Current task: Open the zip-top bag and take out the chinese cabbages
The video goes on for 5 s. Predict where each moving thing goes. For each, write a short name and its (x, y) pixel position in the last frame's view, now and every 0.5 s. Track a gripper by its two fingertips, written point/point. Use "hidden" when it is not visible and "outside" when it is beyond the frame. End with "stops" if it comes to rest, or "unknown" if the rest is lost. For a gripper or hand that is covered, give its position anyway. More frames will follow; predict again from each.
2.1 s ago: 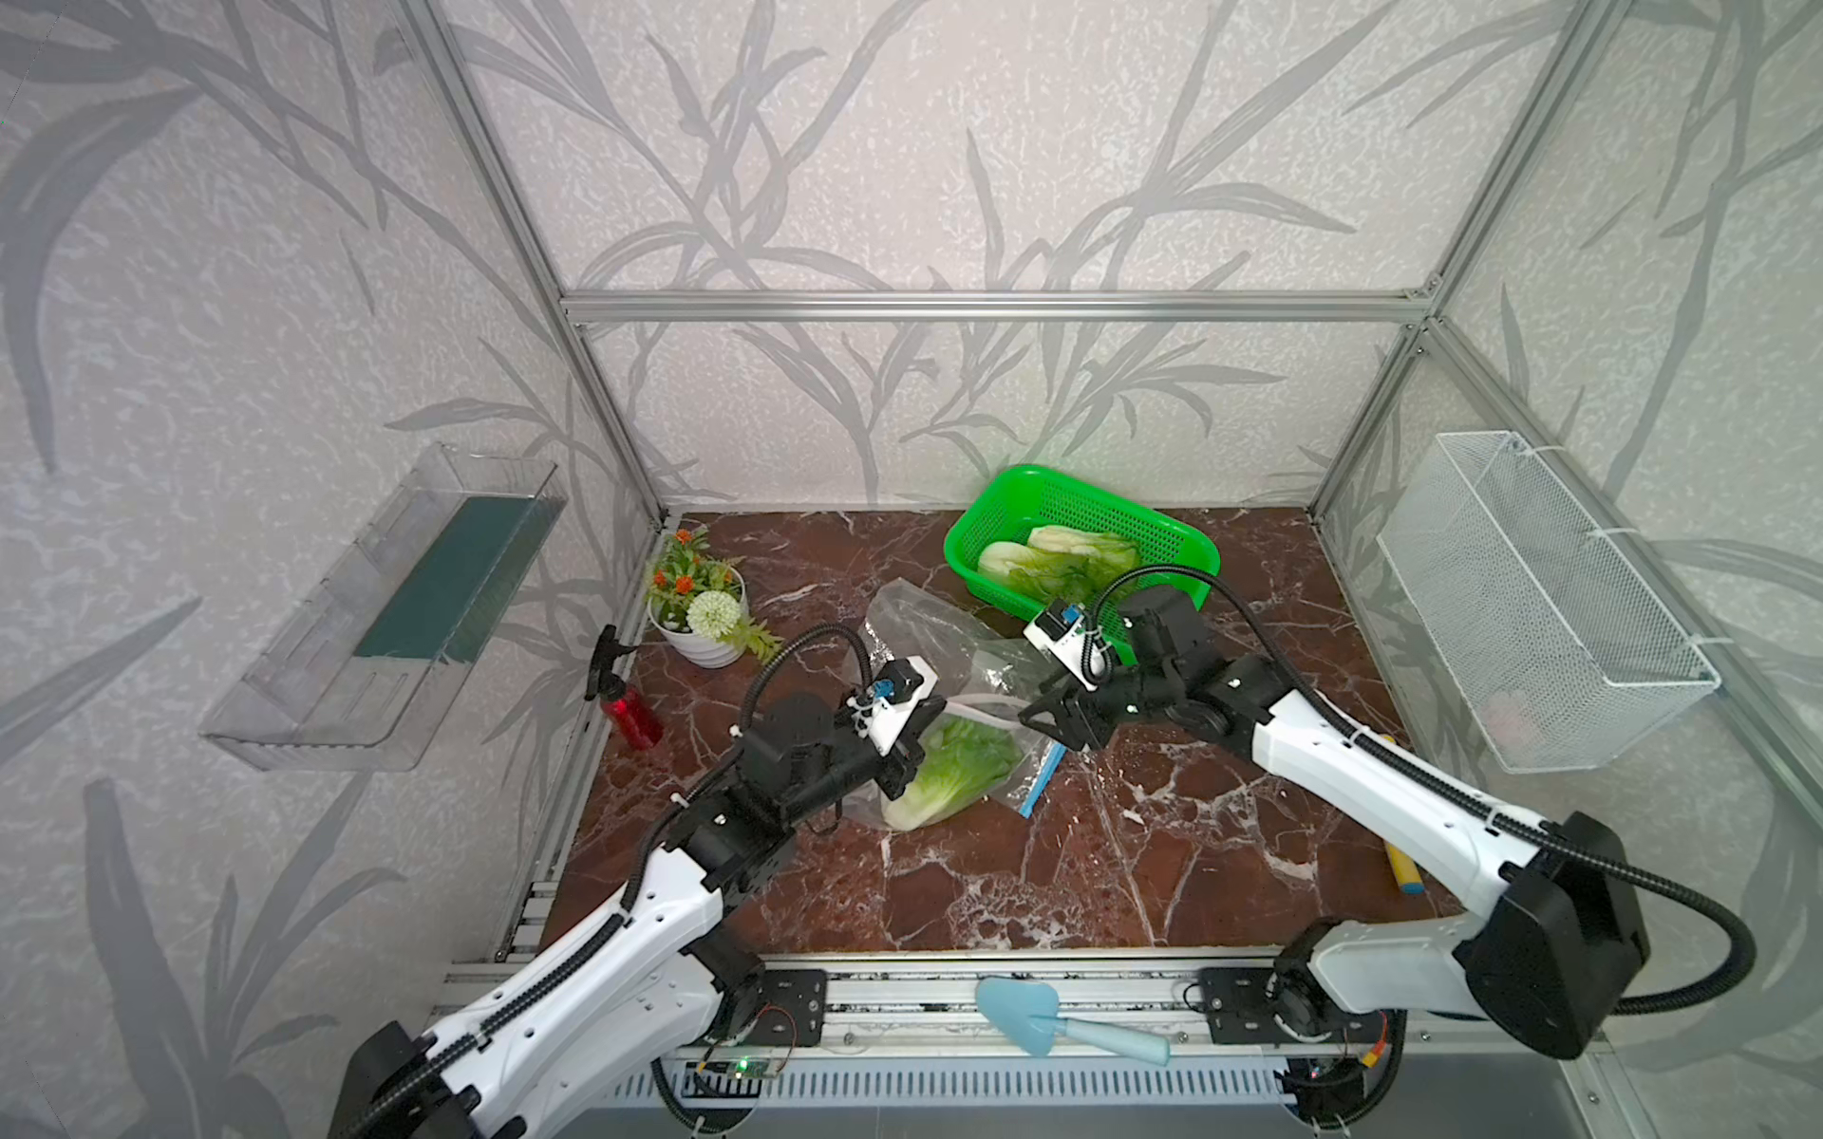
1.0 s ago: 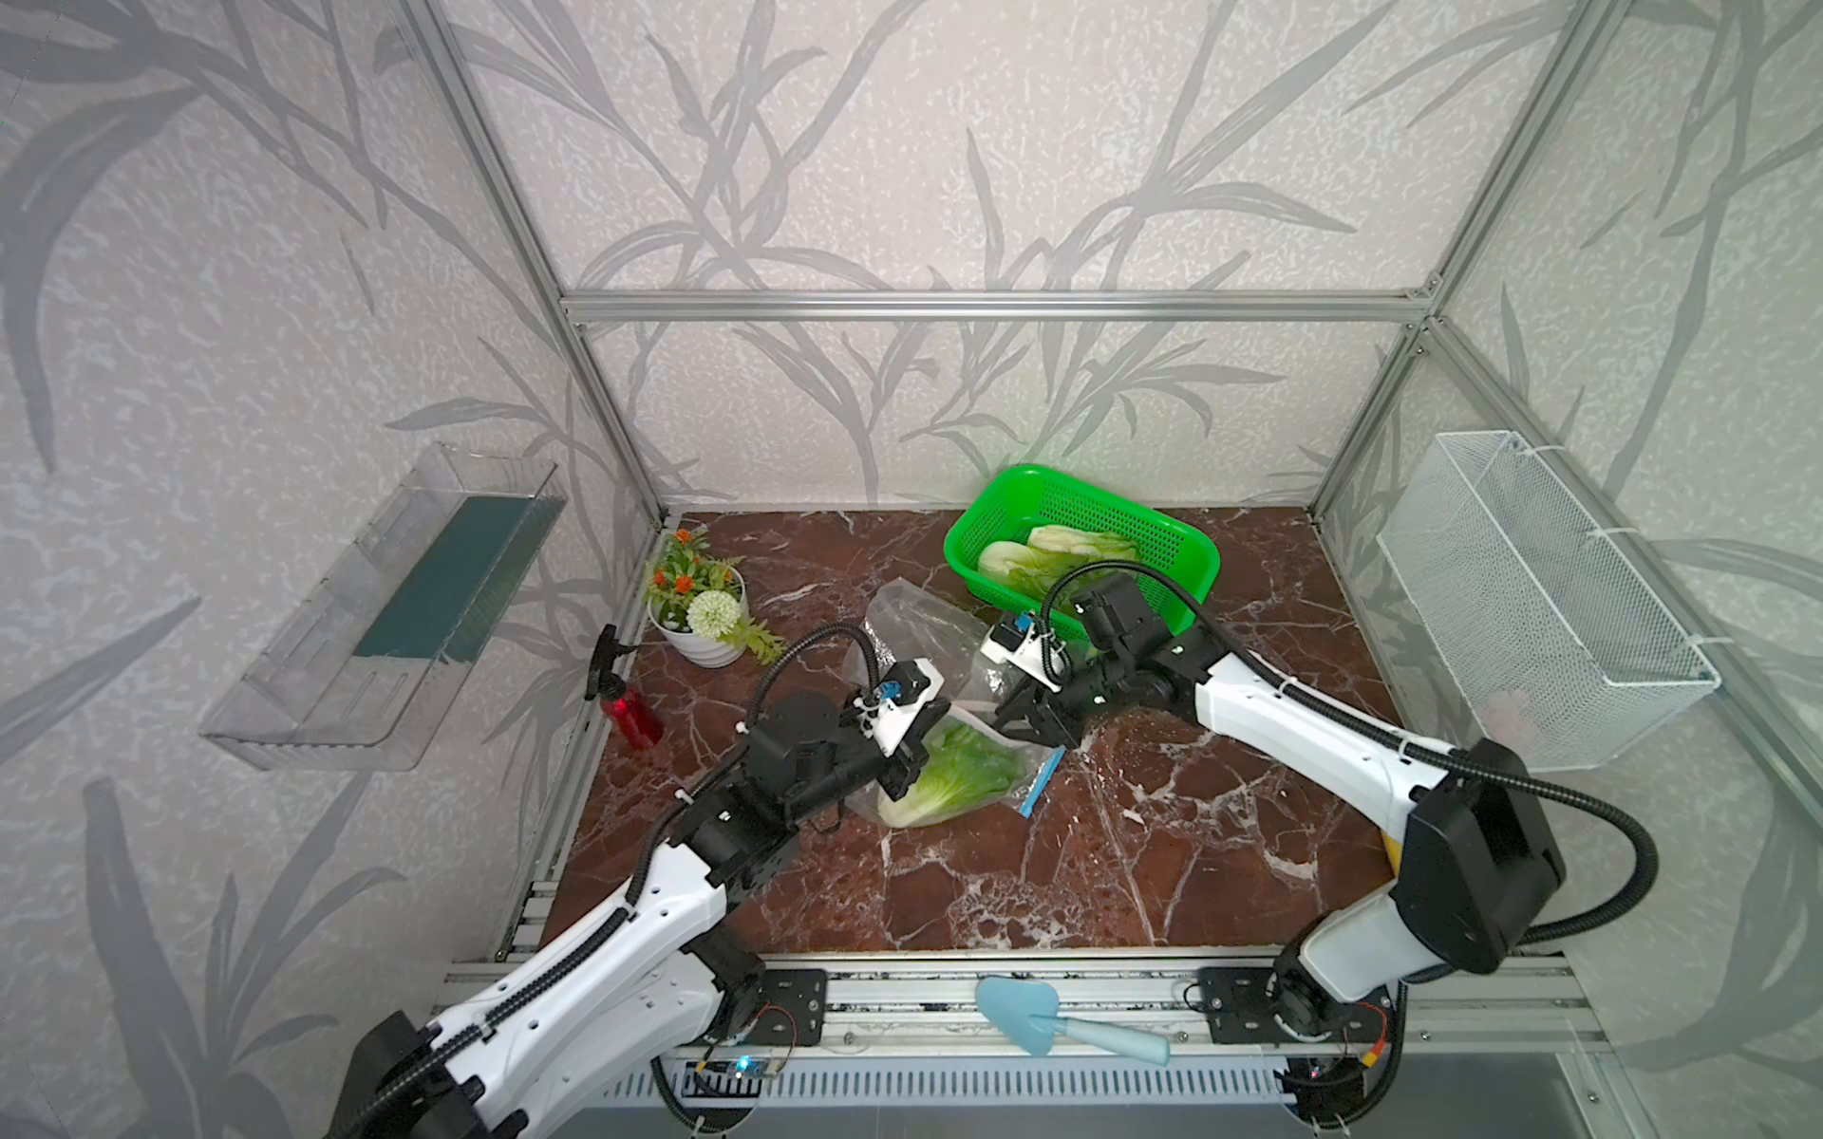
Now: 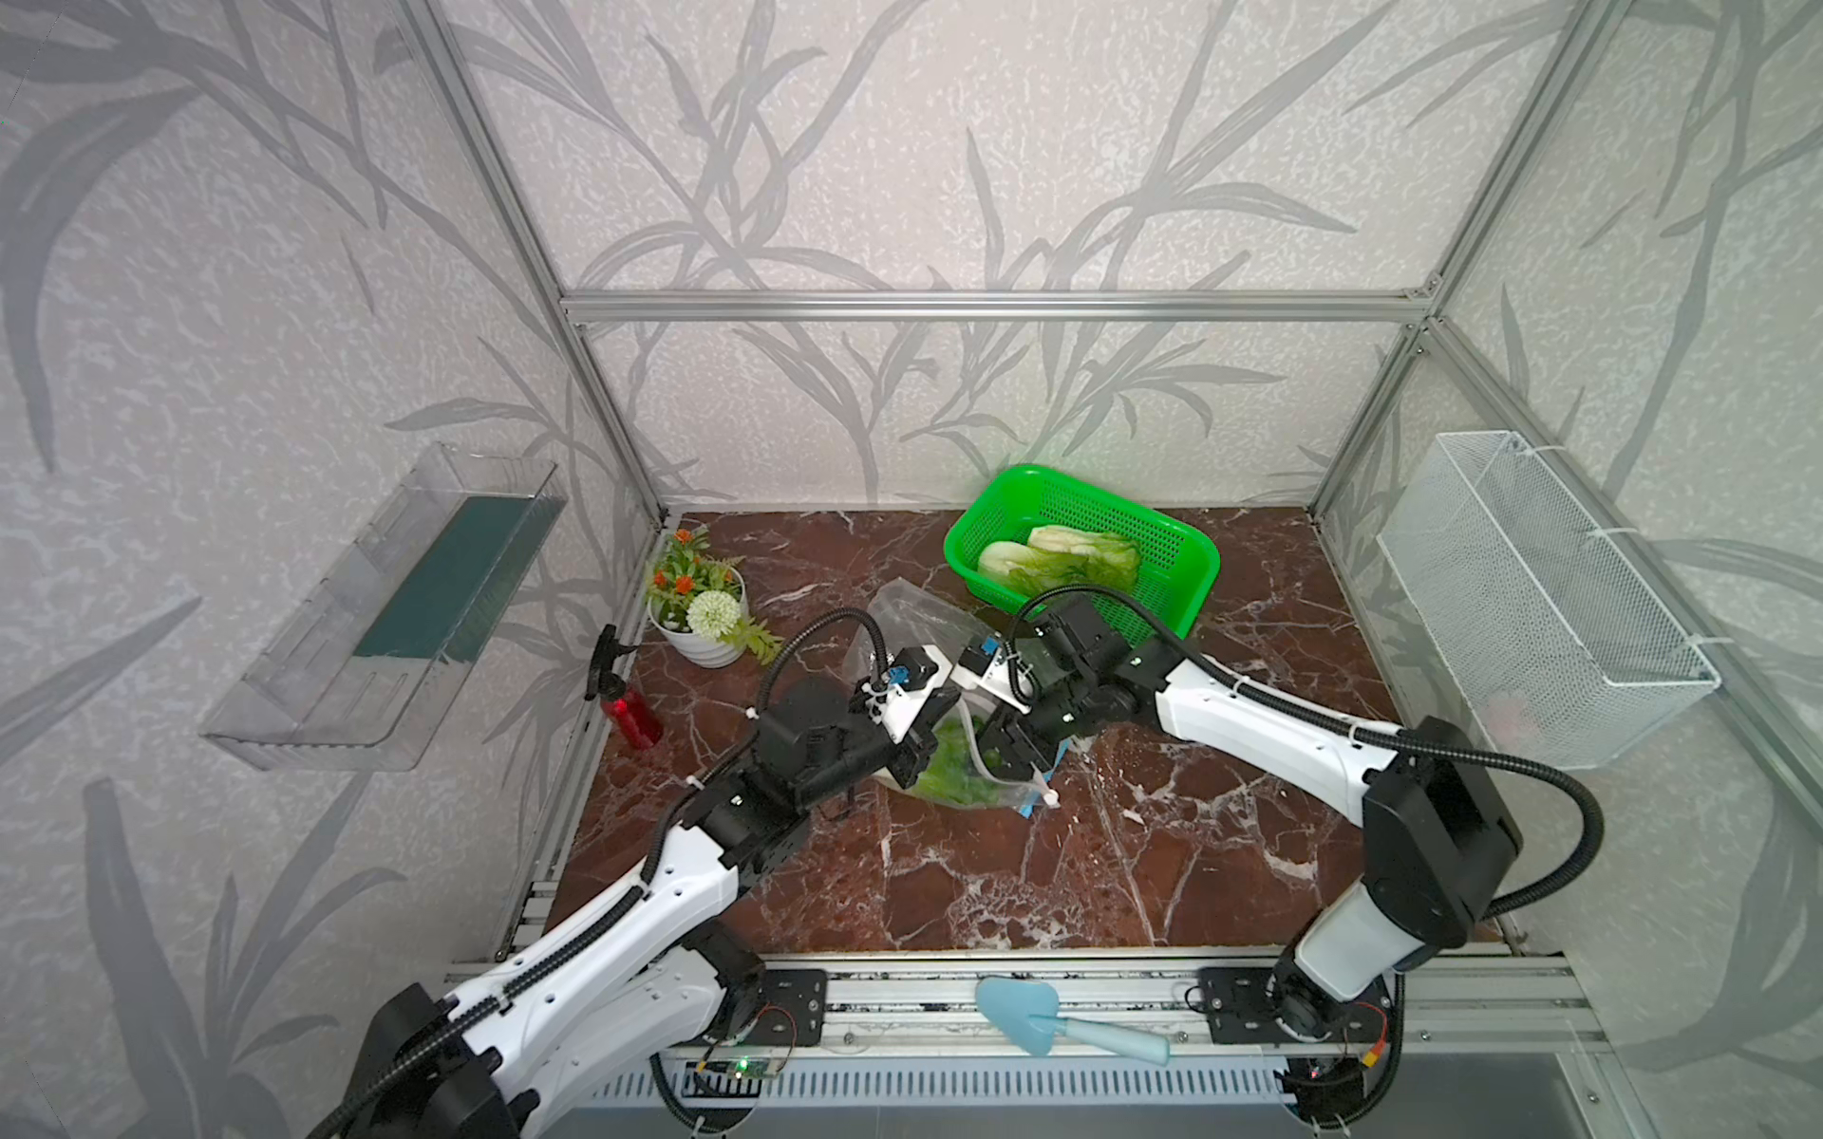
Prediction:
chinese cabbage: (943, 766) (931, 760) (921, 752) (921, 745) (923, 741) (923, 740) (920, 739) (915, 736) (908, 735) stops
clear zip-top bag with pink dots: (940, 752) (938, 744) (935, 735) (934, 728) (934, 726) (934, 726) (931, 726) (926, 726) (919, 726) stops
robot's left gripper: (959, 695)/(959, 696) (951, 672)/(962, 681) (786, 644)/(865, 653) (757, 726)/(819, 700) (802, 704)/(842, 684) (841, 681)/(864, 672) (869, 671)/(869, 671) (862, 650)/(862, 650) stops
robot's right gripper: (965, 771)/(976, 746) (950, 758)/(966, 739) (953, 746)/(971, 732) (959, 732)/(976, 720) (963, 728)/(979, 719) (964, 728)/(979, 719) (964, 730)/(979, 723) (971, 716)/(984, 711) (958, 730)/(969, 725) (942, 734)/(953, 731) (938, 735)/(939, 735)

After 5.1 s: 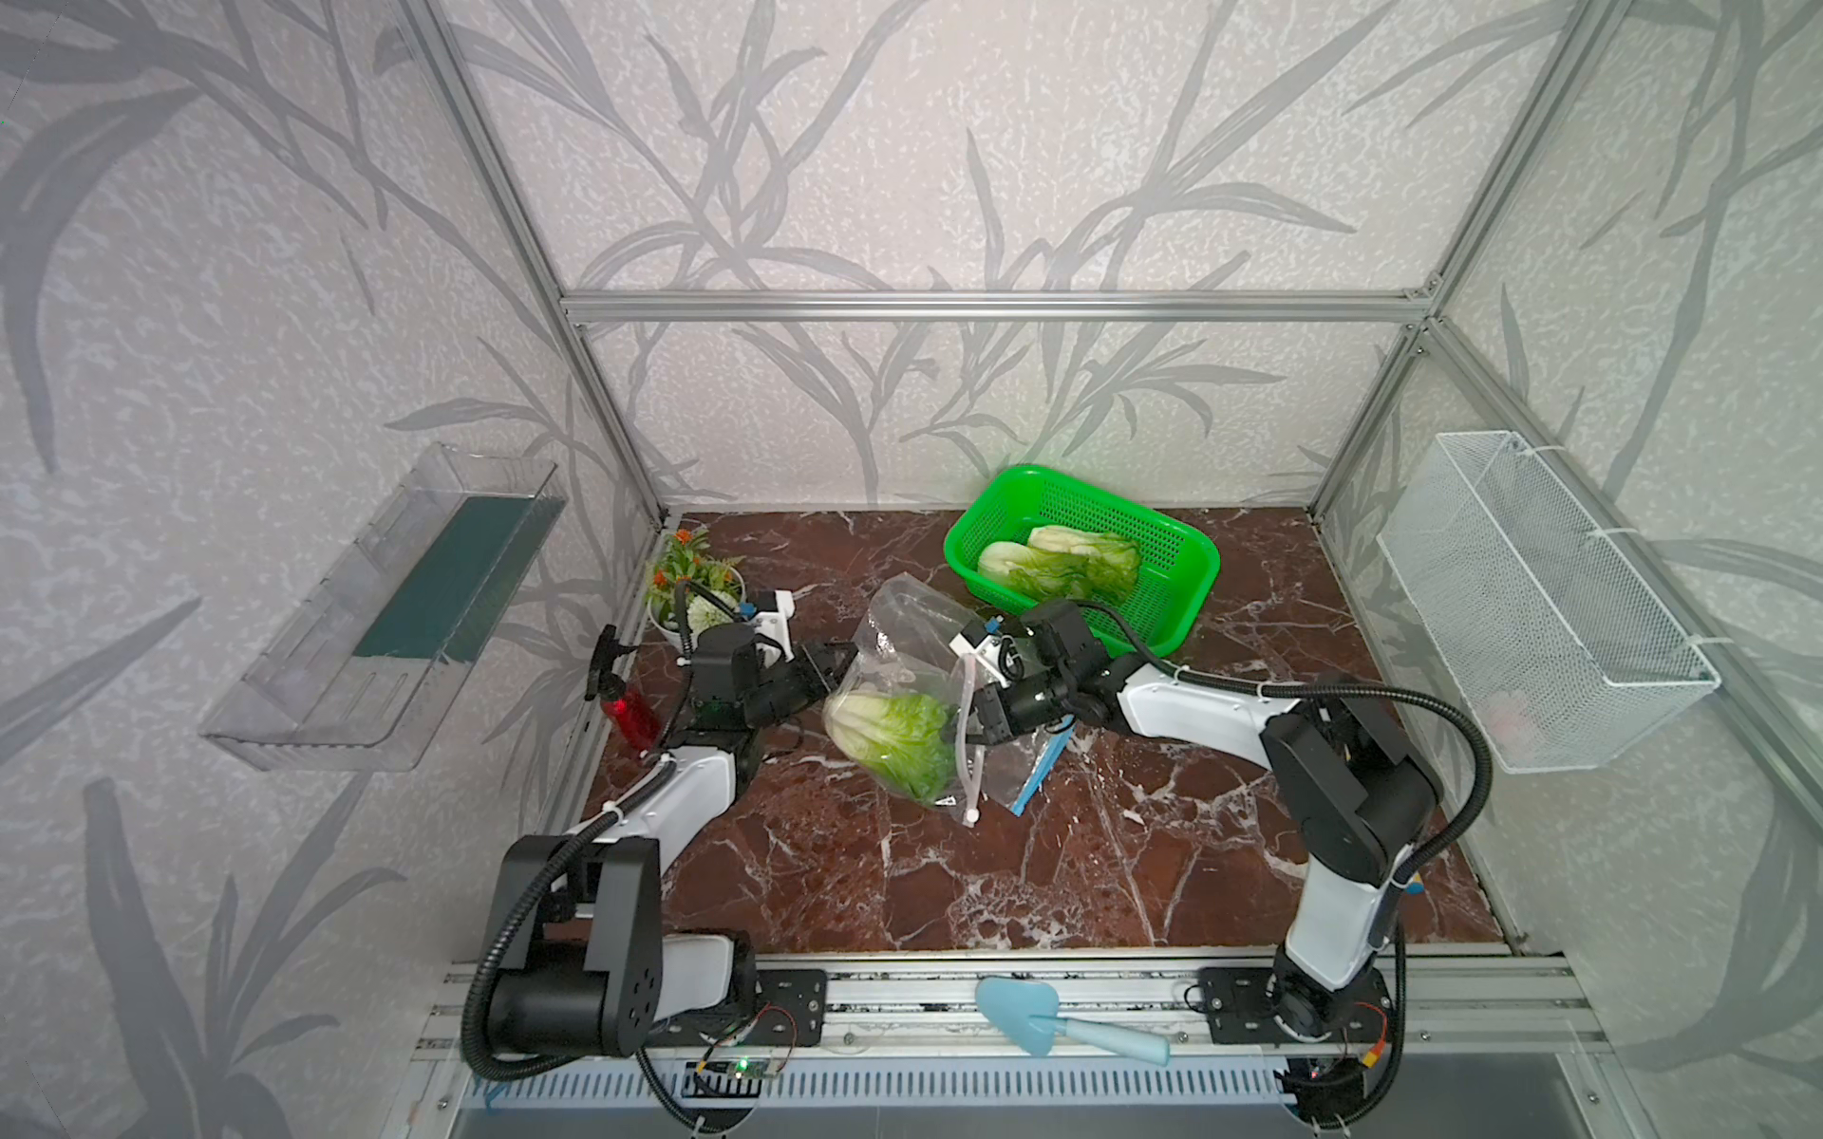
chinese cabbage: (894, 735) (918, 716) (936, 699) (949, 685) (951, 678) (955, 674) (971, 657) (988, 639) (981, 658) (960, 698) (960, 698)
clear zip-top bag with pink dots: (906, 726) (913, 710) (922, 700) (929, 694) (926, 691) (915, 688) (920, 684) (924, 679) (921, 697) (914, 726) (914, 726)
robot's left gripper: (856, 648)/(856, 648) (833, 652)/(833, 651) (829, 650)/(829, 650) (870, 647)/(871, 646) (856, 659)/(856, 659) (822, 666)/(822, 666) (826, 667)/(826, 667) stops
robot's right gripper: (942, 734)/(942, 733) (967, 716)/(968, 716) (1005, 689)/(1006, 689) (969, 678)/(969, 678) (982, 652)/(983, 651) (1012, 657)/(1013, 657) (1038, 618)/(1039, 618) (1055, 615)/(1055, 615) (1019, 650)/(1019, 650) (1008, 678)/(1029, 676) (1002, 713)/(1026, 721)

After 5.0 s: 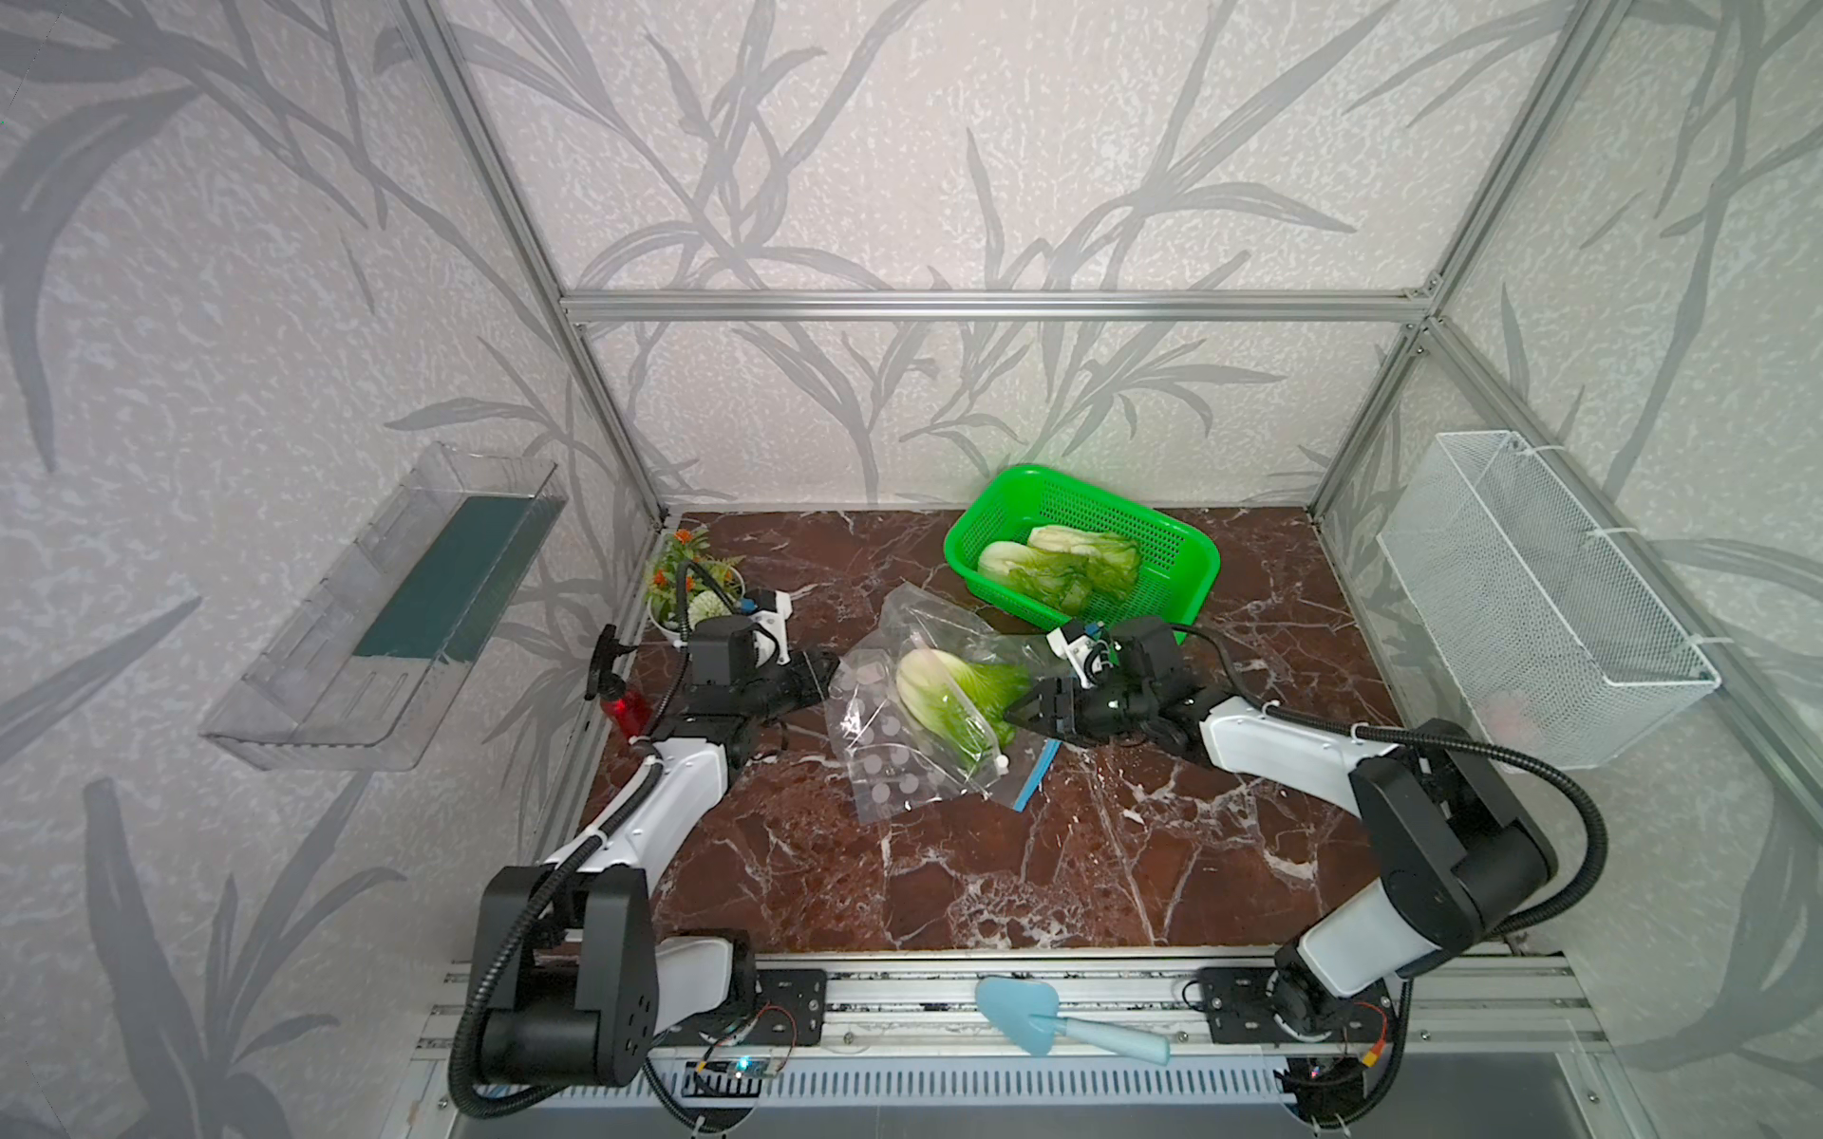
chinese cabbage: (960, 698) (960, 698) (958, 698) (953, 695) (942, 693) (945, 687) (965, 681) (994, 676) (1037, 667) (1048, 592) (1061, 506)
robot's left gripper: (836, 658)/(836, 658) (836, 659)/(836, 658) (836, 658)/(836, 658) (836, 658)/(836, 658) (838, 665)/(839, 665) (834, 667)/(834, 667) (807, 689)/(808, 689) (794, 696)/(795, 695) stops
robot's right gripper: (1004, 714)/(1027, 723) (1002, 720)/(1016, 727) (997, 726)/(1008, 732) (991, 715)/(1001, 722) (978, 700)/(987, 709) (978, 699)/(978, 699) (1013, 660)/(1014, 660) (1036, 658)/(1037, 659) (1045, 652)/(1046, 652) (1048, 575)/(1049, 575) (1053, 469)/(1054, 469)

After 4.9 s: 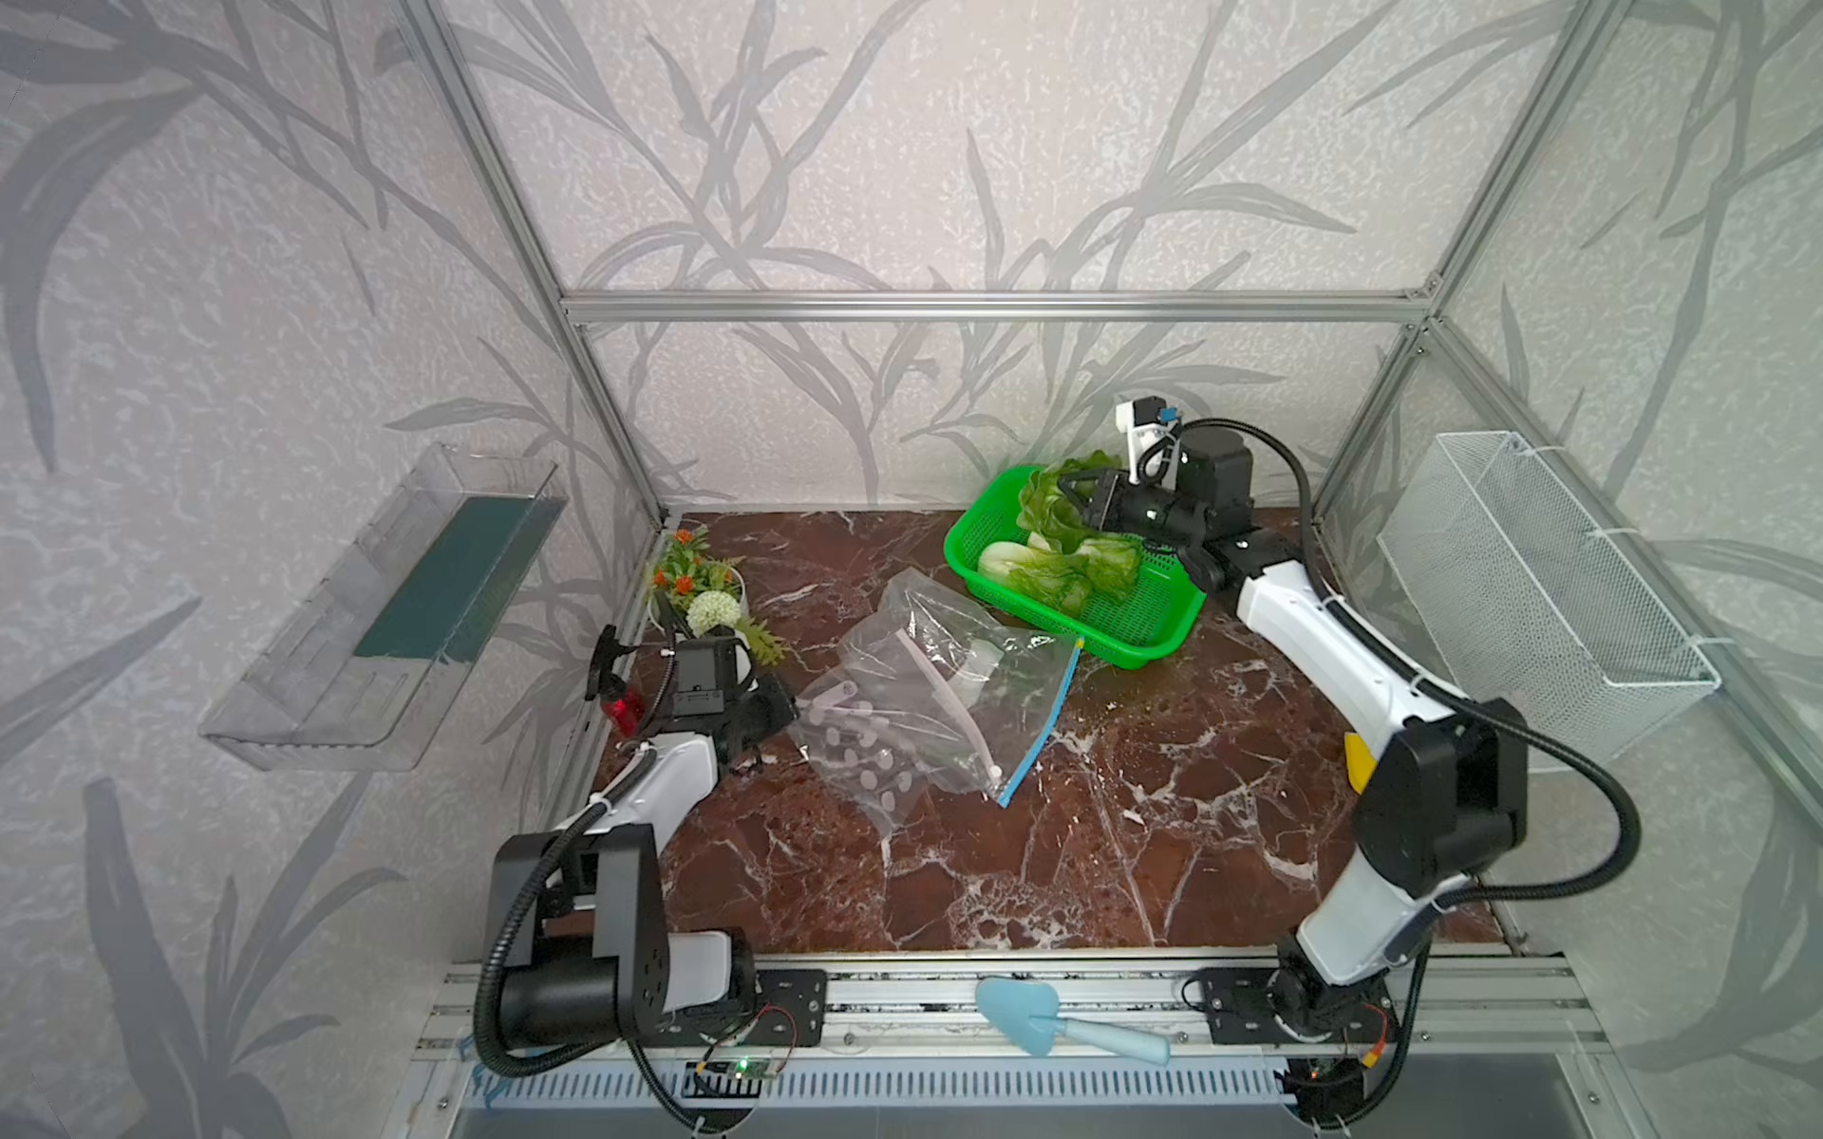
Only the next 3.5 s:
chinese cabbage: (1068, 504) (1031, 515) (1051, 518) stops
robot's left gripper: (788, 698)/(789, 698) (793, 692)/(793, 692) (792, 695)/(793, 694) (785, 697)/(795, 692) (759, 691)/(816, 663) (722, 663)/(792, 640) (706, 687)/(777, 673) (717, 674)/(786, 664)
robot's right gripper: (1060, 479)/(1061, 479) (1029, 495)/(1030, 495) (1077, 499)/(1078, 499) (1066, 508)/(1087, 522) (1095, 489)/(1141, 498) (1157, 650)/(1224, 636) (1155, 689)/(1220, 675) (1161, 672)/(1227, 661)

